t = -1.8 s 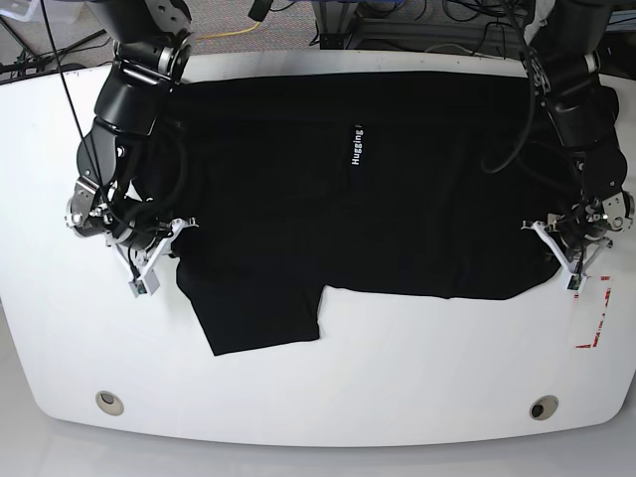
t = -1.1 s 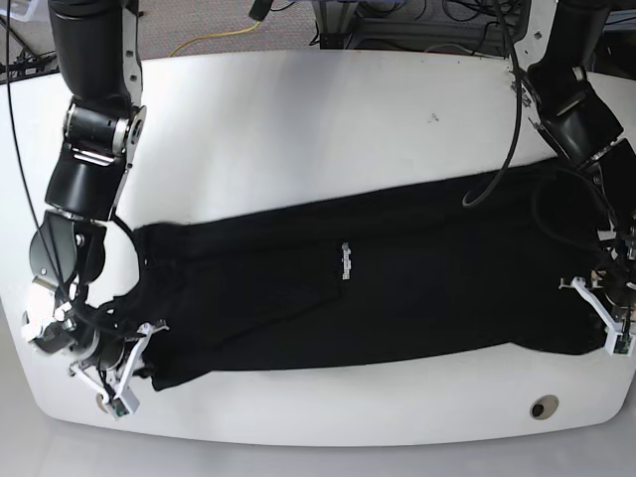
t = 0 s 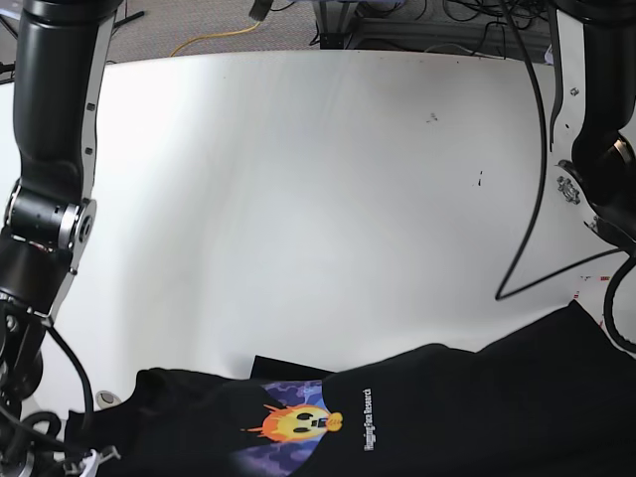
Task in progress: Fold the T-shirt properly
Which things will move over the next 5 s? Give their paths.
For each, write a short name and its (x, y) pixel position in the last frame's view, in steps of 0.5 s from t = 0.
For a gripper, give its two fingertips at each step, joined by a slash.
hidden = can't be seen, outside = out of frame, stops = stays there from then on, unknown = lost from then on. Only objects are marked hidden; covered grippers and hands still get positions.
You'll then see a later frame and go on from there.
black T-shirt: (388, 425) (369, 326) (372, 274) (377, 249) (376, 228) (365, 221) (363, 217) (363, 217) (356, 209) (344, 196) (344, 196)
robot's left gripper: outside outside (626, 225)/(623, 224) (612, 165)/(610, 164) (605, 138)/(599, 137) (627, 145)/(596, 136) (615, 141)/(584, 134) (623, 136)/(592, 131) (616, 132)/(586, 129) (614, 126)/(584, 122) (627, 143)/(597, 138)
robot's right gripper: outside (124, 363)/(122, 364) (153, 258)/(151, 259) (163, 182)/(161, 183) (169, 142)/(161, 147) (138, 137)/(95, 150) (142, 137)/(100, 147) (150, 130)/(111, 131) (141, 128)/(137, 128) (135, 90)/(131, 90) (132, 106)/(88, 110)

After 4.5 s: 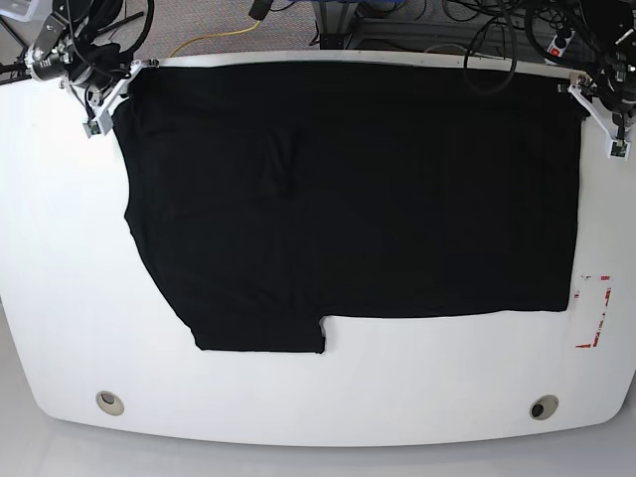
robot's left gripper: (614, 126)/(584, 122) (627, 143)/(597, 138) (629, 180)/(598, 176) (619, 233)/(587, 227) (618, 238)/(586, 232) (619, 237)/(587, 231) (619, 239)/(586, 233) outside/(603, 255) (620, 272)/(589, 274) (594, 275)/(567, 283) (591, 272)/(564, 281)
robot's right gripper: (135, 90)/(131, 90) (132, 106)/(88, 110) (134, 181)/(94, 187) (170, 262)/(133, 268) (193, 298)/(159, 299) (182, 301)/(148, 302) (187, 287)/(155, 287) (193, 289)/(181, 289) (193, 288)/(190, 288) stops

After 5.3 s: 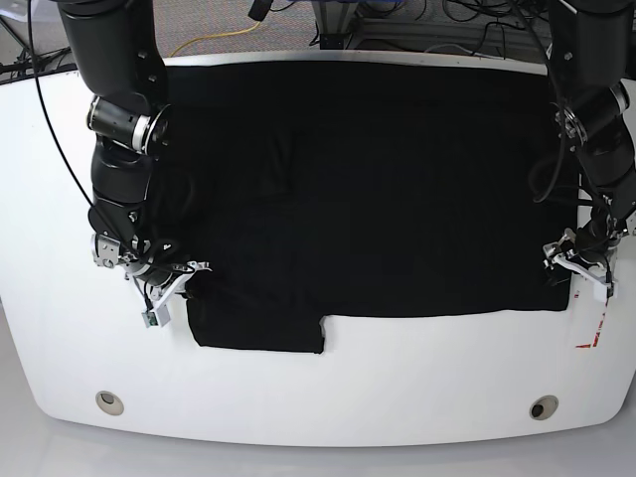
black T-shirt: (344, 196) (347, 196) (350, 198) (352, 202) (352, 196) (347, 173) (341, 157) (336, 151) stops
robot's left gripper: (577, 275)/(550, 284) (552, 281)/(546, 283) (561, 292)/(560, 292) (568, 295)/(566, 295) (575, 273)/(573, 273) (586, 230)/(585, 230) (574, 183)/(573, 182) (579, 171)/(558, 165) (606, 169)/(581, 163) (606, 180)/(580, 175) (593, 180)/(568, 176)
robot's right gripper: (196, 289)/(193, 289) (197, 289)/(194, 289) (186, 311)/(184, 311) (161, 322)/(159, 322) (136, 281)/(134, 282) (126, 236)/(124, 236) (133, 188)/(131, 189) (144, 169)/(124, 173) (150, 183)/(107, 190) (177, 237)/(145, 239) (201, 236)/(173, 236)

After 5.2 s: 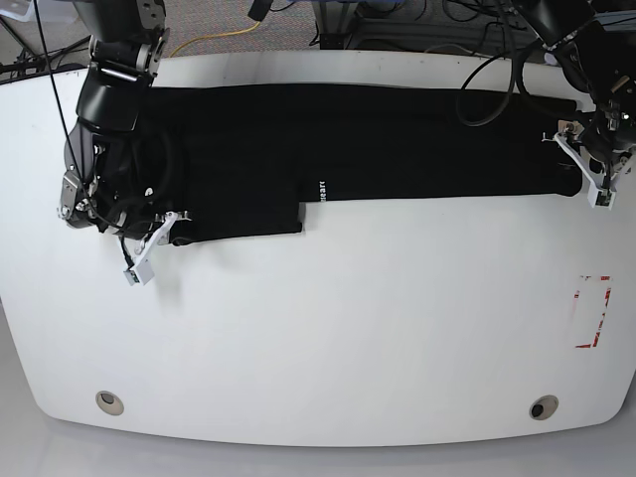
black T-shirt: (336, 151) (336, 150) (336, 145) (336, 143) (336, 143) (336, 142) (336, 142) (336, 142) (337, 141) (323, 140) (292, 140)
robot's left gripper: (590, 174)/(565, 171) (592, 174)/(566, 170) (583, 171)/(558, 167) (588, 169)/(562, 165) (591, 178)/(565, 174) (607, 185)/(581, 185) (602, 166)/(570, 169) (584, 152)/(555, 156) (551, 155)/(546, 155) (543, 183)/(537, 181) (411, 186)/(405, 183)
robot's right gripper: (192, 236)/(185, 236) (180, 235)/(180, 235) (158, 174)/(157, 174) (157, 146)/(156, 146) (147, 146)/(105, 154) (222, 143)/(196, 153) (207, 150)/(191, 153) (206, 150)/(190, 153) (207, 150)/(191, 153) (200, 150)/(197, 151) (200, 149)/(197, 150)

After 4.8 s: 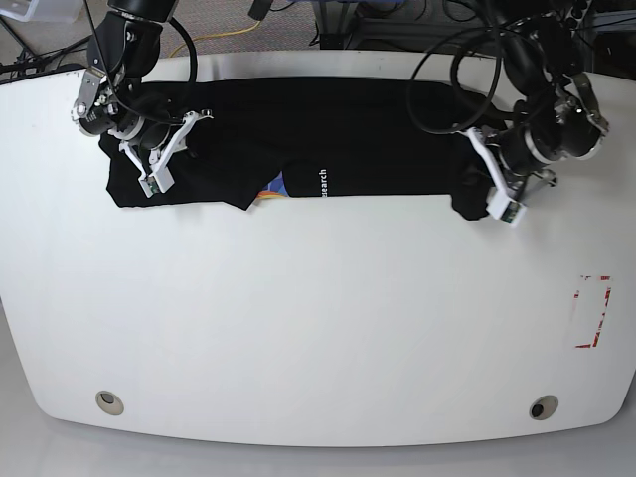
black T-shirt: (300, 140) (280, 140) stops
robot's left gripper: (470, 188)/(464, 185) (386, 185)/(380, 181) (360, 186)/(335, 163) (366, 214)/(340, 190) (466, 211)/(450, 202) (416, 191)/(406, 181) (358, 160)/(354, 147) (409, 204)/(401, 192) (384, 146)/(380, 133) (349, 152)/(346, 137) (370, 138)/(367, 124)
robot's right gripper: (200, 150)/(197, 151) (200, 149)/(197, 150) (200, 149)/(197, 150) (200, 150)/(197, 151) (199, 150)/(196, 151) (201, 150)/(198, 151) (204, 150)/(201, 151) (204, 151)/(201, 151) (204, 151)/(201, 151) (204, 151)/(201, 151) (213, 151)/(210, 151)

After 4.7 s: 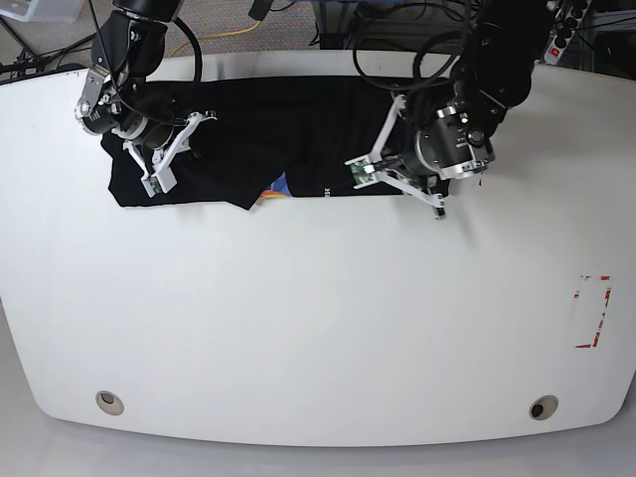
black T-shirt: (276, 139) (282, 139) (286, 138) (286, 139) (286, 139) (286, 139) (288, 139) (292, 138) (276, 147) (283, 163) (291, 179)
robot's left gripper: (390, 168)/(385, 154) (359, 126)/(357, 112) (334, 133)/(333, 119) (397, 200)/(389, 187) (466, 172)/(455, 164) (461, 152)/(451, 144) (460, 146)/(449, 139) (467, 150)/(457, 143) (449, 161)/(439, 155) (404, 174)/(394, 169) (396, 180)/(386, 175)
robot's right gripper: (205, 151)/(202, 151) (213, 151)/(210, 151) (213, 151)/(210, 151) (199, 163)/(194, 164) (163, 187)/(134, 185) (106, 171)/(84, 161) (139, 163)/(118, 153) (164, 156)/(158, 154) (144, 163)/(142, 163) (196, 179)/(194, 180) (280, 211)/(278, 211)

